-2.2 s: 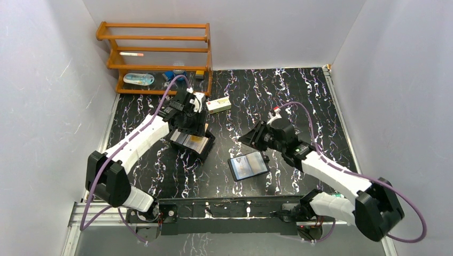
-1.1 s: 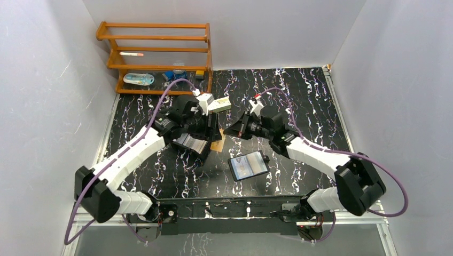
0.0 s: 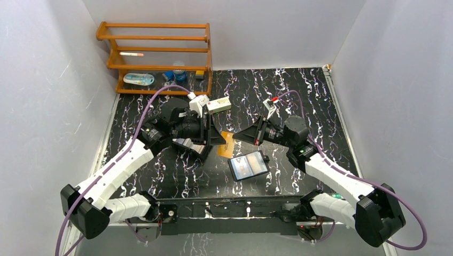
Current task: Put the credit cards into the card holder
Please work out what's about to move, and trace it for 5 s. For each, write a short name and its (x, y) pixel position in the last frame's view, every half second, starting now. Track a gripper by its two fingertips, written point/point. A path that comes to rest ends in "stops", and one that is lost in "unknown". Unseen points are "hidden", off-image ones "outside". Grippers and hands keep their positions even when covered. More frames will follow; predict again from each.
orange credit card: (226, 145) (226, 144) (226, 146) (237, 156) (241, 161) (240, 163) (239, 162) (239, 162) (239, 164) stops
robot's left gripper: (218, 141)/(226, 141) (221, 142)/(227, 142) (224, 144)/(225, 144) (237, 156)/(238, 156) (242, 162)/(243, 162) (238, 162)/(239, 161) (239, 160)/(240, 160) (236, 162)/(237, 162) (237, 164)/(238, 164) (238, 165)/(239, 165) (238, 166)/(243, 165)
robot's right gripper: (233, 135)/(233, 135) (232, 133)/(232, 133) (236, 135)/(240, 136) (256, 152)/(263, 153) (260, 161)/(268, 162) (259, 165)/(263, 166) (257, 168)/(260, 169) stops

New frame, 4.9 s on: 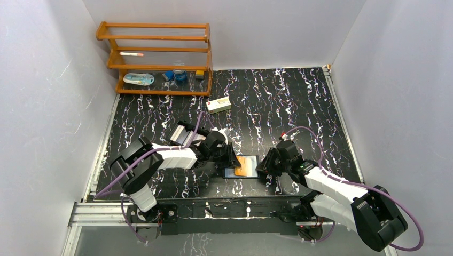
robot's left gripper: (238, 166)/(241, 165) (237, 165)/(243, 164) (235, 164)/(241, 163) (233, 164)/(239, 163) (233, 164)/(235, 164) (238, 164)/(241, 164) (235, 163)/(243, 162) (233, 162)/(242, 162) (238, 165)/(247, 164) stops

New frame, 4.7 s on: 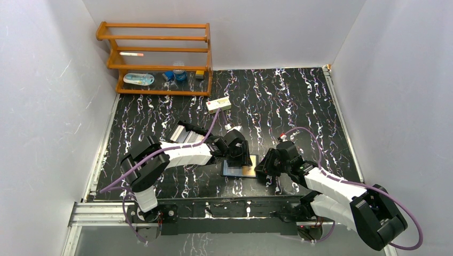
orange credit card: (248, 166) (249, 167) (249, 167) (248, 167) (249, 167) (249, 167) (249, 167) (250, 167) (254, 168) (261, 171) (261, 172)
black card holder with clear sleeves: (240, 166) (239, 166) (239, 166) (239, 166) (239, 166) (239, 166) (239, 166) (240, 166) (244, 168) (251, 170) (252, 170)
robot's left gripper: (243, 165)/(252, 164) (239, 165)/(248, 165) (219, 147)/(232, 148) (213, 146)/(223, 147) (221, 159)/(231, 157) (224, 160)/(234, 158) (226, 161)/(236, 158) (227, 161)/(237, 159) (241, 159)/(251, 158) (251, 161)/(261, 160) (255, 162)/(265, 161)
robot's right gripper: (255, 168)/(258, 170) (257, 166)/(264, 169) (254, 160)/(260, 162) (243, 161)/(246, 162) (242, 163)/(243, 163) (241, 163)/(242, 163) (241, 163)/(242, 163) (248, 162)/(249, 162) (255, 161)/(256, 161) (264, 155)/(265, 155) (264, 166)/(264, 166)

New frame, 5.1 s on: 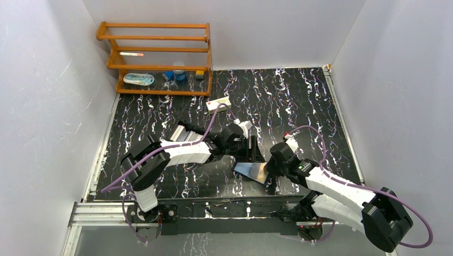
robot's left gripper: (255, 161)/(264, 161) (256, 163)/(266, 162) (253, 157)/(265, 160) (200, 130)/(213, 133) (176, 125)/(185, 128) (184, 131)/(190, 134) (186, 135)/(191, 138) (185, 135)/(188, 136) (184, 134)/(187, 135) (180, 133)/(184, 135) (178, 134)/(183, 136)
robot's right gripper: (266, 167)/(266, 167) (260, 166)/(260, 166) (272, 155)/(276, 157) (266, 152)/(273, 155) (262, 150)/(269, 152) stops

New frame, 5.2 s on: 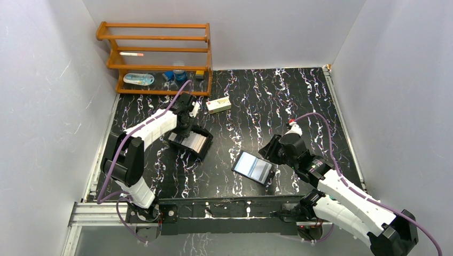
silver-white credit card: hidden hidden hidden (182, 136) (179, 131) (206, 128) (222, 130) (227, 134) (238, 144) (256, 161) (257, 165)
robot's left gripper: (178, 134)/(183, 136) (177, 135)/(182, 137) (177, 134)/(182, 136) (177, 136)/(181, 137) (181, 127)/(182, 127) (209, 123)/(210, 123) (222, 132)/(222, 132) (224, 136)/(225, 135) (219, 145)/(225, 144) (227, 159)/(235, 160) (229, 167)/(235, 168)
robot's right gripper: (260, 151)/(265, 152) (259, 150)/(264, 152) (259, 151)/(264, 153) (259, 151)/(264, 153) (255, 151)/(260, 153) (241, 140)/(244, 141) (234, 134)/(237, 136) (233, 133)/(233, 133) (247, 148)/(247, 148) (263, 162)/(263, 162) (260, 165)/(260, 165)

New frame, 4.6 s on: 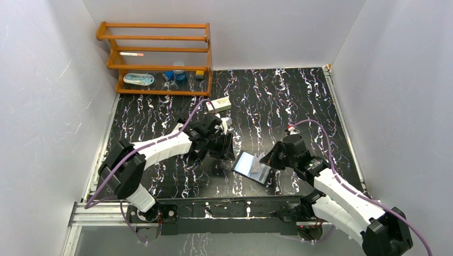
silver-white credit card: (258, 163) (256, 166) (255, 167) (255, 166) (255, 166) (254, 166) (252, 166) (249, 166) (246, 166) (244, 166) (242, 166)
robot's left gripper: (227, 158)/(234, 159) (229, 165)/(236, 167) (230, 169)/(235, 170) (230, 170)/(235, 171) (231, 171)/(234, 172) (231, 172)/(235, 173) (231, 172)/(235, 173) (232, 173)/(236, 174) (232, 173)/(236, 173) (226, 170)/(233, 171) (210, 144)/(220, 146)
robot's right gripper: (261, 160)/(261, 160) (260, 165)/(260, 165) (255, 164)/(255, 164) (255, 164)/(255, 164) (257, 162)/(257, 162) (256, 163)/(256, 163) (254, 164)/(255, 165) (252, 163)/(256, 165) (245, 164)/(250, 166) (244, 162)/(249, 163) (249, 154)/(255, 155)

